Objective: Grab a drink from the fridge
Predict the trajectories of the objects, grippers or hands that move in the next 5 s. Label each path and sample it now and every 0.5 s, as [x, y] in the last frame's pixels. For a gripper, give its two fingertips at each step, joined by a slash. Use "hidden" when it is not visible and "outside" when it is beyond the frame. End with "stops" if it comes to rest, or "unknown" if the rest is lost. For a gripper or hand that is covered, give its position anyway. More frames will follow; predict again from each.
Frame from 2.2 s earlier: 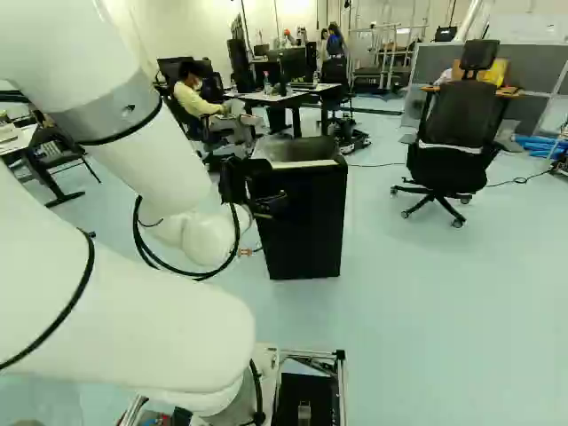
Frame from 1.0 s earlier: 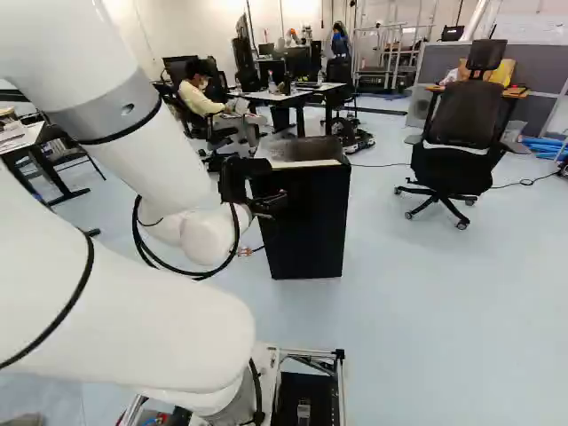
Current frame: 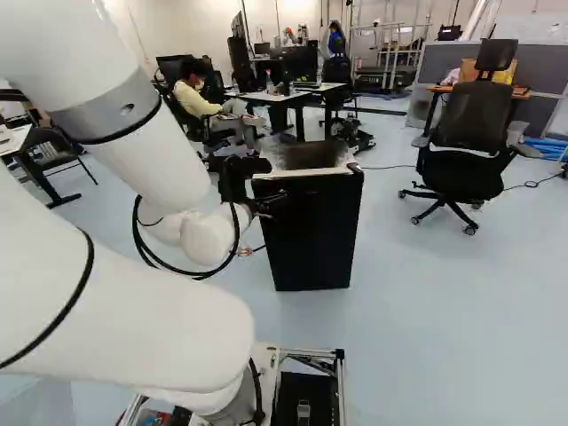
black gripper with orange fingertips: [243, 187]/[284, 192] [238, 183]/[279, 188] [231, 179]/[272, 183] [230, 179]/[269, 185] [232, 182]/[269, 189] [235, 186]/[268, 193] [238, 188]/[269, 197] [240, 189]/[268, 199] [241, 187]/[266, 201] [241, 185]/[264, 200] [242, 181]/[262, 198]

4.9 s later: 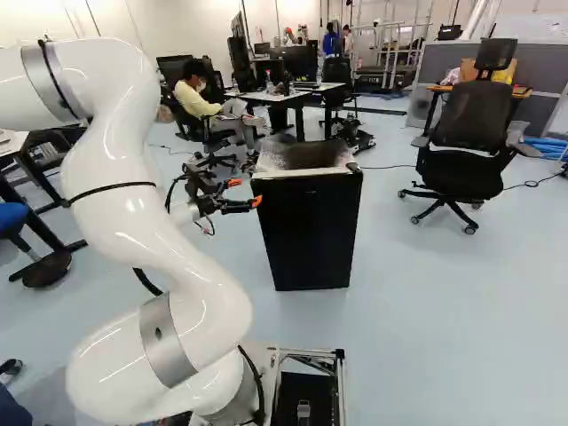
black mini fridge door: [309, 231] [309, 231] [309, 231] [310, 231] [313, 233] [313, 238] [314, 245] [315, 247] [315, 248] [316, 250] [319, 253]
black gripper with orange fingertips: [241, 181]/[261, 199] [245, 179]/[264, 197] [250, 178]/[269, 197] [253, 179]/[272, 198] [256, 181]/[276, 200] [259, 187]/[278, 204] [256, 192]/[278, 209] [257, 197]/[279, 214] [258, 202]/[281, 219] [263, 208]/[287, 226] [269, 215]/[296, 234]

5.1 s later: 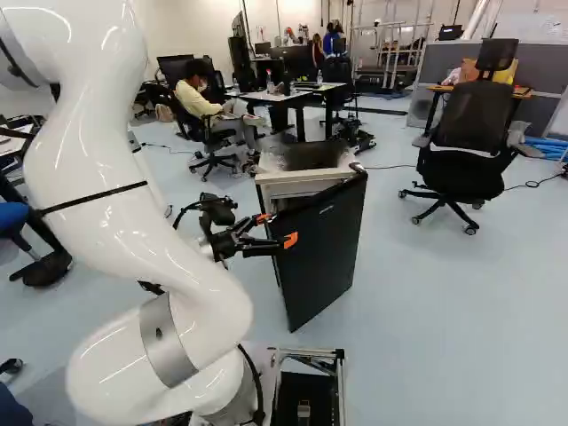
black mini fridge door: [319, 254] [325, 258] [331, 261] [337, 263] [346, 266] [357, 268] [362, 268] stops
black gripper with orange fingertips: [271, 217]/[297, 236] [286, 224]/[310, 248] [301, 230]/[322, 257] [318, 230]/[332, 264] [339, 231]/[345, 272] [363, 231]/[360, 273] [387, 229]/[377, 273] [389, 225]/[379, 272] [384, 221]/[376, 270] [367, 219]/[366, 268] [347, 216]/[354, 261]

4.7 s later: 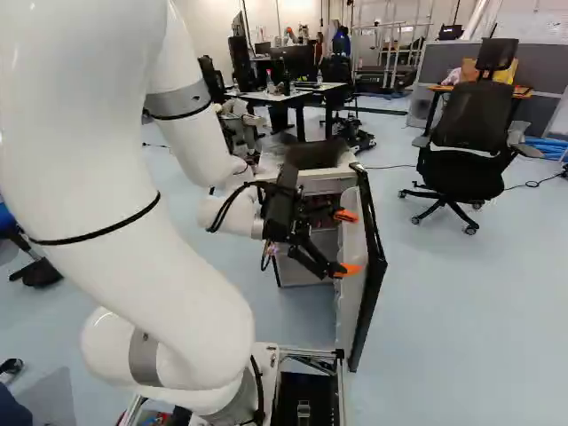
black mini fridge door: [362, 268] [362, 268] [362, 268] [362, 268] [369, 268] [377, 268] [385, 268] stops
black gripper with orange fingertips: [357, 218]/[360, 268] [340, 215]/[349, 257] [345, 210]/[354, 250] [361, 208]/[367, 249] [378, 206]/[382, 248] [395, 205]/[396, 247] [411, 203]/[409, 245] [414, 202]/[411, 244] [400, 200]/[404, 240] [384, 190]/[399, 226] [366, 181]/[393, 212]

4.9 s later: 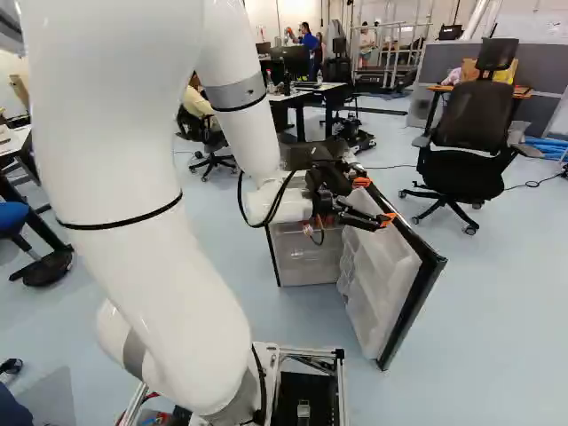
black gripper with orange fingertips: [370, 182]/[396, 215] [351, 177]/[381, 201] [329, 173]/[364, 191] [305, 179]/[344, 190] [287, 187]/[327, 193] [280, 195]/[320, 200] [280, 204]/[317, 207] [281, 212]/[318, 214] [283, 220]/[318, 221] [285, 224]/[318, 225] [287, 225]/[319, 226]

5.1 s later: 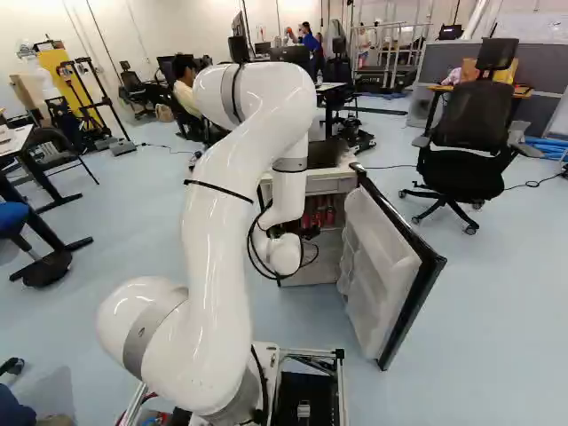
black gripper with orange fingertips: [288, 225]/[319, 226] [289, 226]/[319, 227] [289, 226]/[318, 227] [290, 226]/[318, 224] [290, 226]/[317, 222] [291, 224]/[318, 220] [293, 222]/[319, 219] [294, 221]/[318, 218] [296, 221]/[316, 219] stops

